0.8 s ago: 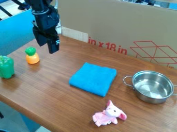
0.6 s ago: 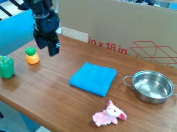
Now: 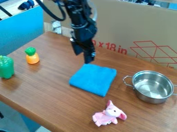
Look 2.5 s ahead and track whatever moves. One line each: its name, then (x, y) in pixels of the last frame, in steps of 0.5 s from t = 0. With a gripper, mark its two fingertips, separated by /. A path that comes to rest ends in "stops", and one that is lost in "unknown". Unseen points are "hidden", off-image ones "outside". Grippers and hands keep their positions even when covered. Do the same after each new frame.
blue folded towel: (93, 79) (94, 79) (94, 81) (88, 79) (78, 74) (68, 69)
black robot gripper: (78, 54)/(89, 63) (87, 68)/(99, 76) (91, 75)/(103, 83) (87, 75)/(98, 83) (77, 70)/(87, 78) (67, 65)/(76, 73)

